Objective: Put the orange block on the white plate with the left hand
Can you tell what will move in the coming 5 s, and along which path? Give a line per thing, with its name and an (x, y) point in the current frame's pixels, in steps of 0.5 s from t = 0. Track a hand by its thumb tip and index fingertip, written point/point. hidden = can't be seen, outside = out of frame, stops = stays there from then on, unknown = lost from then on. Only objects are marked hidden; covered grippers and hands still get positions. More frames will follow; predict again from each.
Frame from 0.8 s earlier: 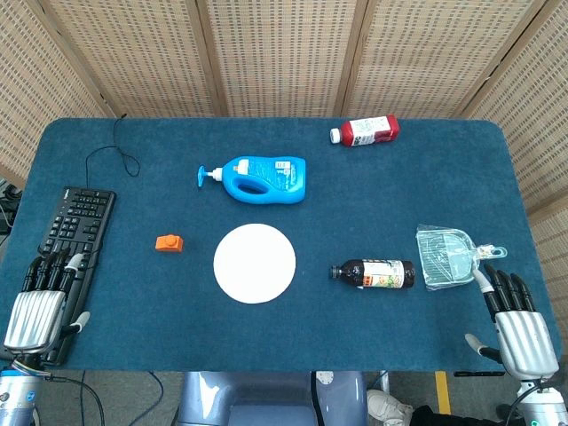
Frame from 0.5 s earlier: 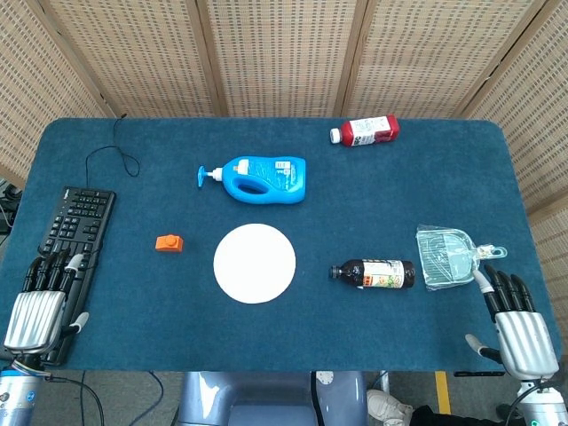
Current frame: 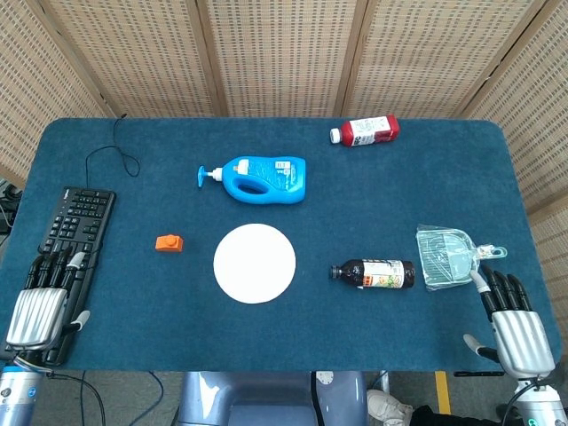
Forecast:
orange block: (169, 243) (169, 243) (169, 243) (169, 243) (169, 243) (168, 245) (168, 250) (187, 246) (219, 250) (249, 258) (255, 257)
left robot hand: (87, 312)/(83, 254) (98, 299)/(94, 241) (120, 273)/(122, 223) (141, 253)/(147, 211) (156, 255)/(162, 220) (163, 258)/(168, 229) (165, 260)/(167, 240) (183, 256)/(185, 237) (215, 260)/(220, 240) (245, 268)/(251, 248) (247, 269)/(262, 230)
right robot hand: (466, 336)/(472, 272) (466, 336)/(472, 272) (466, 336)/(473, 271) (466, 335)/(473, 270) (468, 335)/(475, 268) (467, 335)/(474, 269) (466, 337)/(473, 271) (468, 336)/(476, 270) (470, 336)/(479, 269) (471, 336)/(481, 268) (472, 335)/(484, 268)

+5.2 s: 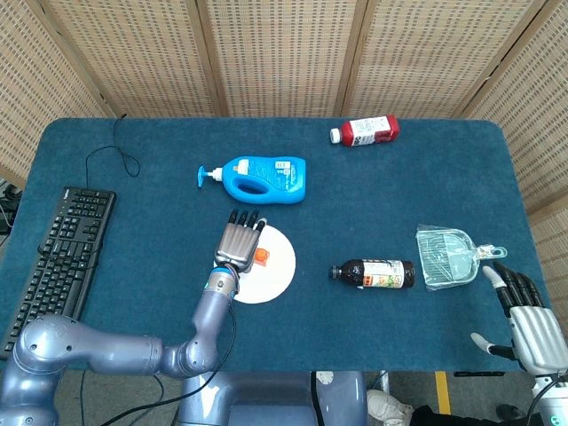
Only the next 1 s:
left robot hand: (246, 269)/(264, 221) (233, 256)/(248, 209) (142, 294)/(146, 241)

